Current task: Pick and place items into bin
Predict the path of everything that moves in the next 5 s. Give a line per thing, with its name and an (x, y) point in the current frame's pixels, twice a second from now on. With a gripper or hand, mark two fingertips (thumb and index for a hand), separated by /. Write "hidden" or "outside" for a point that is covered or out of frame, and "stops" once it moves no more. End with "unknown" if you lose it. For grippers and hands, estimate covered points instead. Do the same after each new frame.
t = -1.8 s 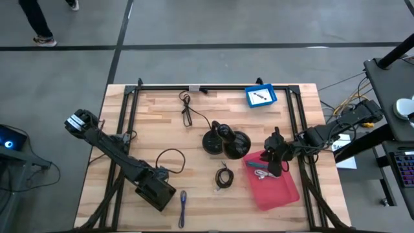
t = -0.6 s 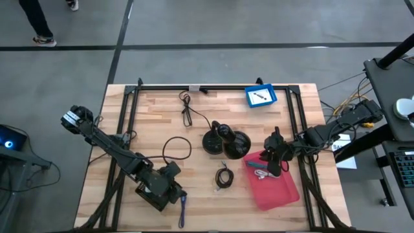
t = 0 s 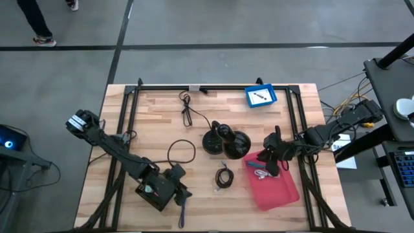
blue bundled cable: (182, 209) (182, 209) (182, 209) (182, 209) (182, 209) (182, 209) (183, 210) (189, 212) (205, 203) (222, 184) (228, 168)
human hand: outside outside outside outside outside (8, 40)/(2, 45) (18, 110)/(11, 115) (41, 172)/(34, 180) (55, 190)/(49, 201) outside outside
robot's left gripper: (186, 189)/(191, 195) (178, 193)/(185, 196) (183, 197)/(191, 199) (183, 198)/(191, 201) (180, 200)/(188, 202) (180, 200)/(187, 201) (183, 203)/(184, 203) (188, 206)/(189, 206) (212, 204)/(212, 205) (226, 181)/(226, 182) (230, 163)/(230, 164)
robot's right gripper: (256, 159)/(257, 156) (256, 158)/(257, 156) (256, 158)/(257, 155) (256, 158)/(257, 155) (256, 158)/(257, 155) (256, 158)/(257, 156) (256, 158)/(257, 156) (256, 158)/(257, 156) (256, 158)/(257, 156) (251, 160)/(250, 156) (248, 165)/(246, 156)

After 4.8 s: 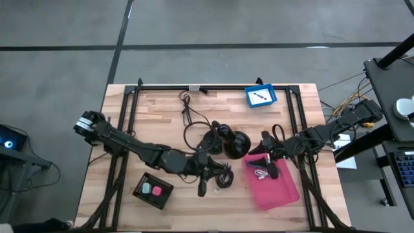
blue bundled cable: (226, 170) (230, 164) (234, 157) (238, 150) (240, 149) (240, 148) (241, 148) (241, 148) (247, 153) (259, 162) (271, 172)
robot's left gripper: (228, 169)/(228, 170) (232, 152)/(232, 153) (233, 148)/(233, 149) (237, 146)/(237, 147) (239, 144)/(239, 145) (239, 144)/(239, 145) (239, 144)/(239, 145) (239, 147)/(239, 149) (237, 143)/(237, 150) stops
robot's right gripper: (249, 162)/(248, 155) (248, 166)/(245, 155) (248, 165)/(245, 155) (247, 162)/(245, 151) (244, 160)/(242, 148) (238, 156)/(238, 145) (239, 154)/(238, 147) (239, 152)/(239, 151) (246, 154)/(246, 154) (265, 171)/(265, 170) (275, 175)/(275, 175)

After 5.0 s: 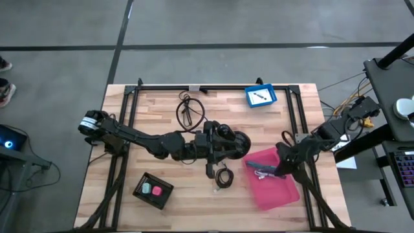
robot's left gripper: (236, 143)/(237, 149) (236, 143)/(237, 149) (236, 143)/(237, 149) (236, 143)/(237, 149) (236, 143)/(237, 150) (236, 145)/(236, 152) (234, 159)/(234, 165) (228, 172)/(228, 177) (226, 175)/(226, 180) (222, 170)/(222, 175) (220, 166)/(220, 172)
robot's right gripper: (275, 175)/(275, 175) (274, 174)/(274, 173) (271, 170)/(271, 169) (272, 166)/(272, 165) (271, 168)/(273, 165) (268, 177)/(270, 171) (265, 175)/(266, 168) (265, 174)/(265, 167) (253, 183)/(251, 175) (246, 184)/(243, 176) (236, 192)/(232, 183)

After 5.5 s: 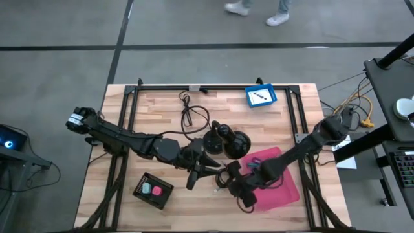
black coiled cable: (224, 177) (224, 177) (225, 178) (227, 179) (230, 180) (242, 179) (255, 179) (267, 178) (272, 180) (271, 185) (271, 190)
robot's left gripper: (220, 166)/(220, 171) (220, 166)/(220, 171) (219, 165)/(218, 170) (218, 163)/(217, 169) (217, 162)/(216, 168) (215, 159)/(214, 165) stops
robot's right gripper: (232, 192)/(228, 182) (229, 189)/(227, 179) (228, 186)/(226, 178) (228, 188)/(227, 187) (231, 189)/(231, 188) (245, 189)/(245, 188) (263, 184)/(262, 183) (271, 179)/(270, 178) (272, 177)/(272, 176) (274, 191)/(274, 190) (275, 194)/(273, 190)

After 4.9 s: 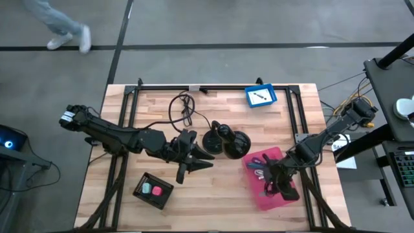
robot's left gripper: (214, 158)/(214, 163) (214, 158)/(214, 163) (214, 151)/(213, 157) (211, 141)/(211, 147) (210, 135)/(210, 139) (207, 127)/(209, 132) (199, 130)/(199, 135) (189, 132)/(188, 136) (190, 122)/(190, 126) (178, 126)/(178, 126) (172, 130)/(172, 130)
robot's right gripper: (274, 194)/(273, 191) (275, 195)/(273, 189) (274, 194)/(272, 189) (271, 192)/(269, 186) (270, 189)/(268, 184) (267, 183)/(265, 180) (261, 176)/(260, 172) (246, 160)/(247, 156) (242, 160)/(243, 157) stops

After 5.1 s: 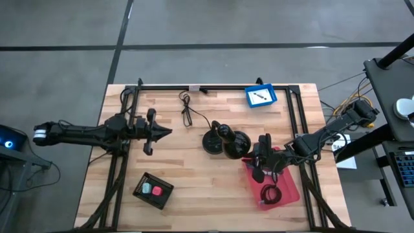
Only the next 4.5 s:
human hand: outside outside outside outside outside outside outside outside (71, 30)/(78, 34) (39, 119)/(35, 126)
robot's left gripper: (172, 131)/(172, 131) (169, 135)/(169, 135) (167, 137)/(167, 137) (164, 140)/(164, 140) (163, 140)/(163, 140) stops
robot's right gripper: (242, 159)/(243, 157) (242, 159)/(243, 157) (237, 158)/(238, 156) (233, 157)/(234, 155) (234, 161)/(234, 158) (249, 167)/(249, 166) (257, 149)/(257, 149) (259, 139)/(259, 139) (264, 139)/(264, 139) (264, 139)/(264, 139)

